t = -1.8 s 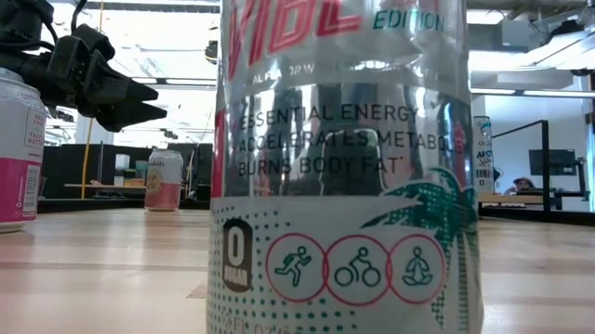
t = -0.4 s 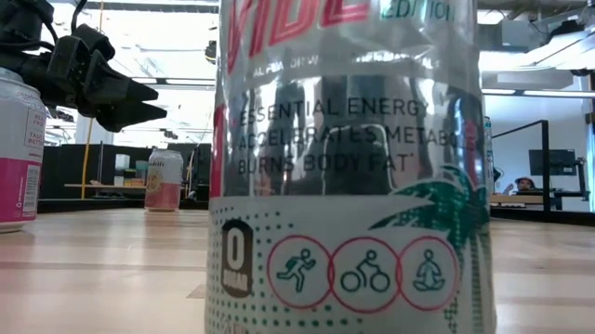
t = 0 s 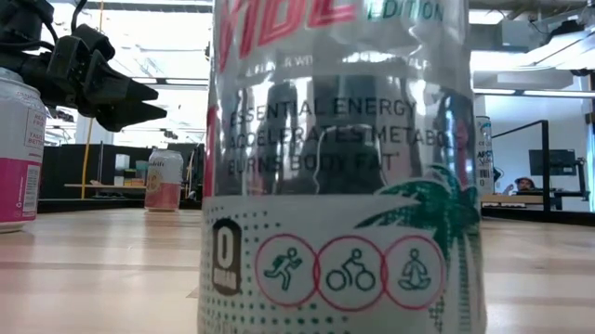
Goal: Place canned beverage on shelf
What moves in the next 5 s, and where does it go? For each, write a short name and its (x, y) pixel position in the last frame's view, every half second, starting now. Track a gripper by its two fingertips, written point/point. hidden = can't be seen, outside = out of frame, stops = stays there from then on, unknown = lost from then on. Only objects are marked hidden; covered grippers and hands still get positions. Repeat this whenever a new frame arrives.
silver Celsius Peach Vibe can: (341, 162) (335, 162) (329, 162) (341, 129) (353, 96) (383, 83) (427, 105) (419, 138) (413, 152) stops
robot's right gripper: outside outside outside outside outside outside (428, 55)/(426, 65) (408, 101)/(418, 105) (403, 117)/(414, 120) (403, 113)/(416, 117) (394, 78)/(416, 91)

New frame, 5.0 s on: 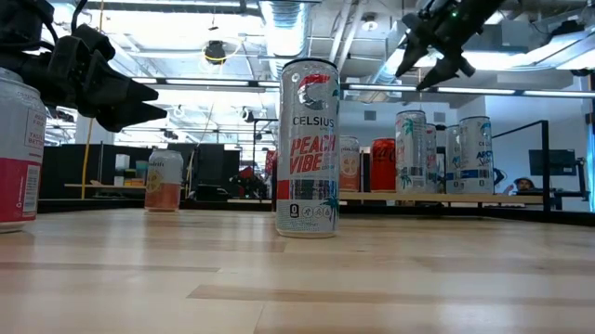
silver Celsius Peach Vibe can: (411, 152) (411, 152) (411, 152) (411, 152) (413, 152) (410, 152) (406, 148) (398, 146) (386, 149) stops
robot's right gripper: (394, 78)/(416, 91) (385, 104)/(413, 109) (391, 110)/(419, 110) (397, 114)/(425, 114) (399, 121)/(427, 120) (398, 124)/(419, 122) (402, 117)/(417, 116) (389, 115)/(397, 118) (384, 116)/(389, 120) (384, 116)/(391, 120) (372, 88)/(384, 97)

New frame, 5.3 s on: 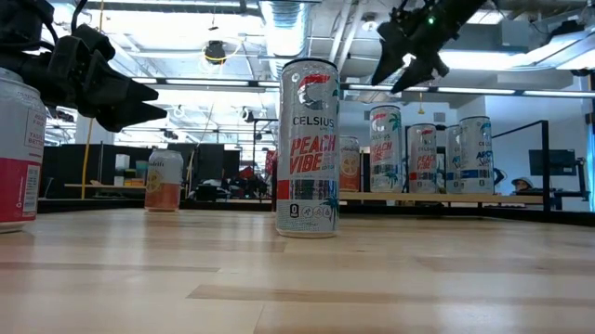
robot's right gripper: (370, 83)/(391, 91) (371, 90)/(397, 95) (368, 96)/(394, 103) (356, 108)/(383, 113) (358, 114)/(380, 113) (363, 97)/(384, 98) (364, 104)/(387, 105) (363, 101)/(387, 103) (382, 89)/(404, 97) (379, 87)/(400, 98) (365, 86)/(388, 96)

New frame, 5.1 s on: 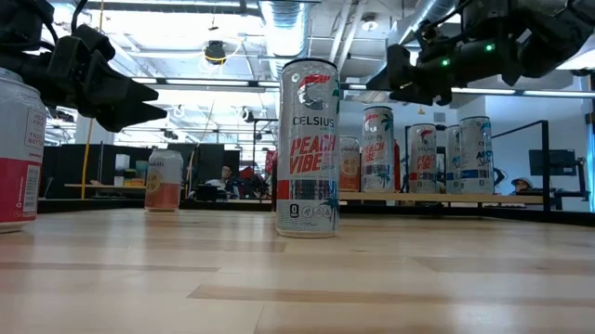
robot's right gripper: (366, 88)/(390, 98) (361, 105)/(386, 114) (357, 117)/(382, 124) (362, 119)/(380, 124) (358, 113)/(370, 120) (363, 118)/(371, 125) (362, 118)/(371, 126) (369, 84)/(378, 95) (364, 78)/(386, 89) (362, 103)/(393, 105) (359, 108)/(389, 112)

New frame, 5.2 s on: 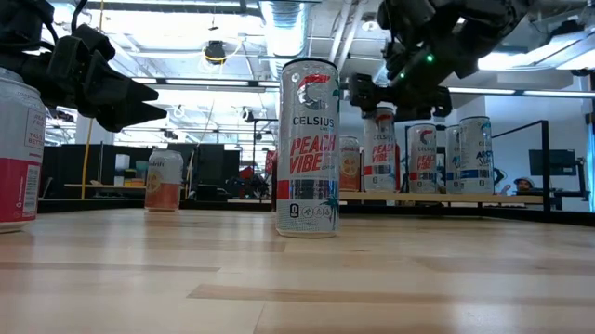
silver Celsius Peach Vibe can: (379, 149) (383, 150) (401, 150) (431, 151) (440, 151) stops
robot's right gripper: (362, 117)/(393, 121) (367, 125)/(394, 128) (387, 129)/(413, 128) (415, 129)/(441, 127) (424, 129)/(454, 129) (421, 126)/(455, 124) (390, 77)/(420, 75) (419, 83)/(435, 82) (463, 141)/(463, 141) (447, 166)/(447, 166) (439, 166)/(439, 166)

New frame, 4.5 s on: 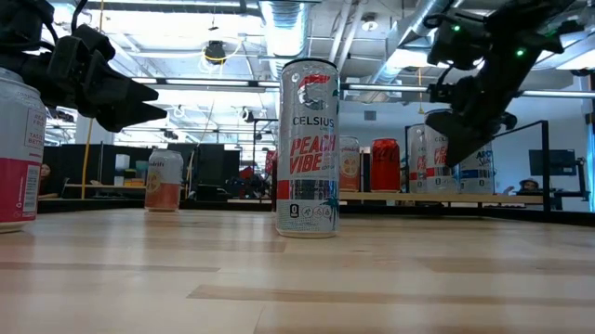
robot's right gripper: (447, 166)/(447, 166) (439, 166)/(439, 166) (437, 165)/(437, 165) (438, 172)/(438, 172) (446, 170)/(446, 170) (449, 167)/(449, 167) (444, 165)/(444, 165) (445, 165)/(445, 165) (442, 162)/(442, 162) (433, 153)/(434, 153) outside

